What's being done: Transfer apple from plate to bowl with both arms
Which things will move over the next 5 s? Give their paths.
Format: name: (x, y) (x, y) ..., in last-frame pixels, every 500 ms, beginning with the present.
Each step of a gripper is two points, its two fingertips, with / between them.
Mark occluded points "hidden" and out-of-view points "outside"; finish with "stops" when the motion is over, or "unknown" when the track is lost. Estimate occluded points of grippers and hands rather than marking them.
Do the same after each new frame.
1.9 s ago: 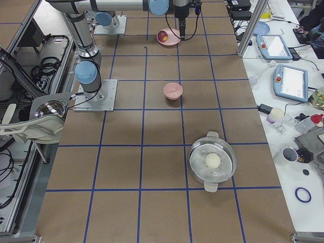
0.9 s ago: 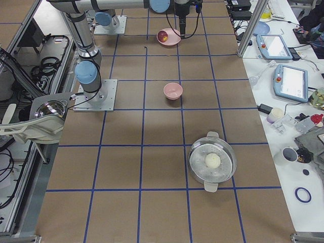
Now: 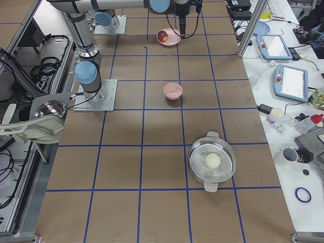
red-yellow apple: (163, 36) (163, 36) (163, 36) (163, 36) (163, 36) (163, 36) (164, 35) (166, 33) (168, 31) (175, 25) (178, 24)
robot's left gripper: outside outside outside outside (172, 7)/(172, 14) (168, 23)/(171, 30) (163, 30)/(167, 36) (162, 33)/(166, 39) (167, 32)/(168, 37) (180, 20)/(181, 24) (179, 26)/(180, 29)
robot's right gripper: (183, 29)/(183, 39) (183, 30)/(183, 39) (182, 30)/(182, 39) (182, 30)/(182, 39) (183, 30)/(183, 39) (182, 29)/(183, 39) (182, 30)/(182, 39) (183, 40)/(184, 50) (179, 71)/(180, 82) (173, 91)/(173, 102) (173, 97)/(173, 102)

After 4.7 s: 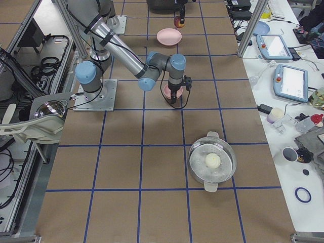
red-yellow apple: (179, 22) (178, 26) (176, 29) (175, 29) hidden hidden hidden (171, 54) (171, 58) (171, 61) (171, 62)
small pink bowl: (173, 91) (175, 85) (176, 80) (174, 68) (171, 62) stops
robot's left gripper: (181, 21)/(182, 24) (179, 28)/(180, 31) (179, 29)/(180, 33) (178, 28)/(178, 31) (176, 29)/(177, 32) (176, 31)/(177, 34) (174, 42)/(176, 45) (172, 52)/(174, 56) (172, 56)/(174, 60) (173, 55)/(175, 61) (176, 47)/(176, 53)
robot's right gripper: (172, 94)/(172, 103) (174, 99)/(174, 100) (177, 87)/(177, 88) (173, 70)/(173, 70) (169, 68)/(169, 69) (176, 61)/(176, 69) (182, 43)/(181, 53) (180, 34)/(179, 44) stops

